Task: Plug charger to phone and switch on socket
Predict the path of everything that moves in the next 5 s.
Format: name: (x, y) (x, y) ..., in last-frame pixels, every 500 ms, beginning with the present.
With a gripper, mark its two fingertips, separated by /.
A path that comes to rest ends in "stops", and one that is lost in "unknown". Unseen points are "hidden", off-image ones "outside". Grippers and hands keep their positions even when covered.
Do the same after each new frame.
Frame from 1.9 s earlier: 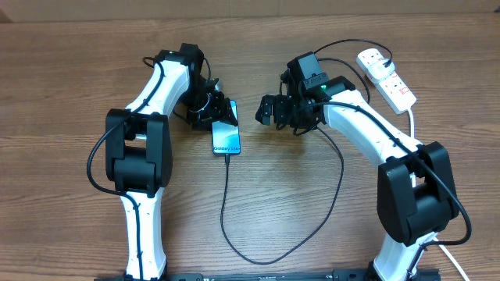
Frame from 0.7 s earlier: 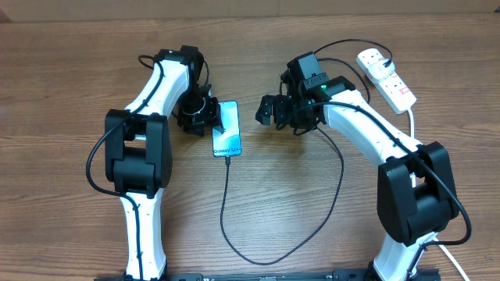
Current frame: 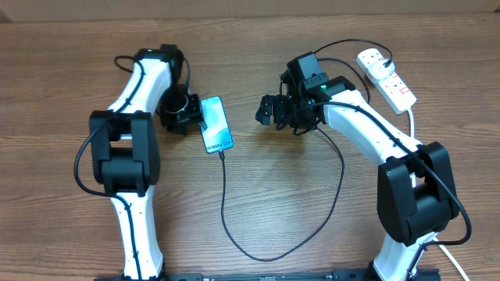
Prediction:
blue-screen smartphone: (216, 124) (214, 124) (213, 124) (220, 126) (223, 126) stops
robot's left gripper: (186, 134)/(202, 128) (194, 125)/(195, 125) (183, 117)/(183, 117) (202, 124)/(203, 124) (193, 128)/(202, 126) (176, 128)/(209, 120) (176, 115)/(208, 108) stops
robot's right gripper: (259, 118)/(290, 121) (259, 118)/(290, 121) (259, 118)/(291, 121) (259, 118)/(290, 121) (259, 118)/(291, 121) (259, 118)/(290, 121) (259, 118)/(290, 121) (259, 118)/(290, 121) (259, 112)/(291, 115) (272, 85)/(309, 83) (320, 109)/(358, 92)

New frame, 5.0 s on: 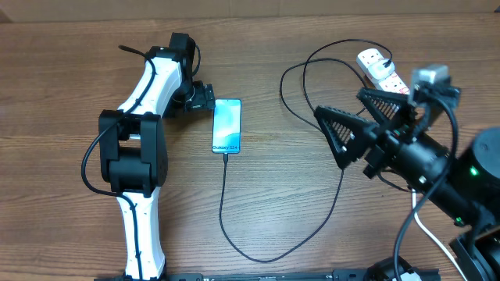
robot's right gripper: (320, 109)/(358, 92) (338, 139)/(375, 118) (332, 174)/(367, 159) (332, 190)/(365, 173) (335, 200)/(366, 181) (337, 196)/(369, 174) (327, 148)/(360, 127) (320, 149)/(352, 128) (320, 148)/(353, 130) (319, 150)/(351, 131) (317, 150)/(349, 133)

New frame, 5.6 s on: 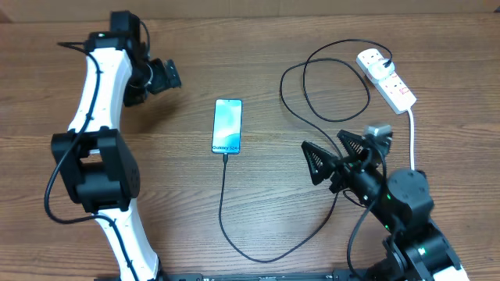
robot's right gripper: (305, 143)/(338, 133) (338, 102)/(372, 109) (375, 106)/(376, 106) (374, 105)/(374, 105) (375, 107)/(375, 107) (388, 94)/(395, 105) (410, 52)/(434, 81) (408, 81)/(439, 95) (392, 97)/(426, 96) (390, 93)/(423, 85) (384, 102)/(411, 95)

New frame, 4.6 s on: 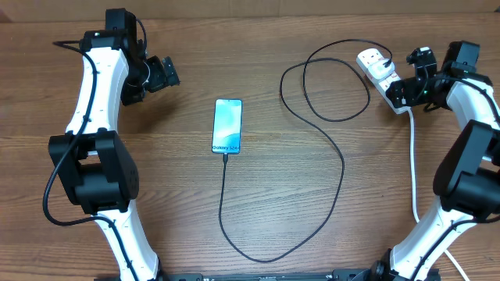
white power strip: (387, 81) (387, 81) (387, 81) (387, 81) (389, 84) (401, 99) (408, 108) stops
robot's right gripper: (388, 94)/(420, 86) (384, 102)/(410, 96) (387, 108)/(413, 103) (388, 101)/(412, 96) (390, 105)/(410, 100) (392, 126)/(412, 124) (405, 136)/(425, 138) (405, 135)/(424, 135) (399, 133)/(426, 132) (410, 105)/(446, 107) (440, 113)/(469, 137)

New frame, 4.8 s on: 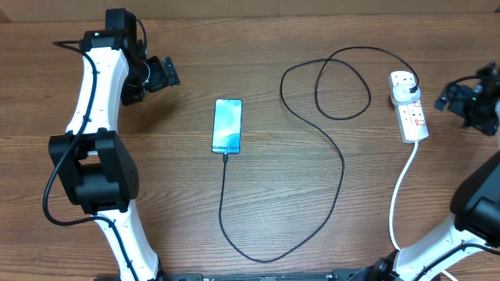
robot's right gripper: (437, 105)/(471, 123) (444, 110)/(466, 140) (444, 107)/(464, 139) (451, 102)/(471, 133) (446, 104)/(469, 133) (436, 111)/(459, 138) (433, 112)/(456, 139) (423, 111)/(449, 136) (421, 102)/(448, 125) (421, 101)/(447, 125) (418, 104)/(443, 129)

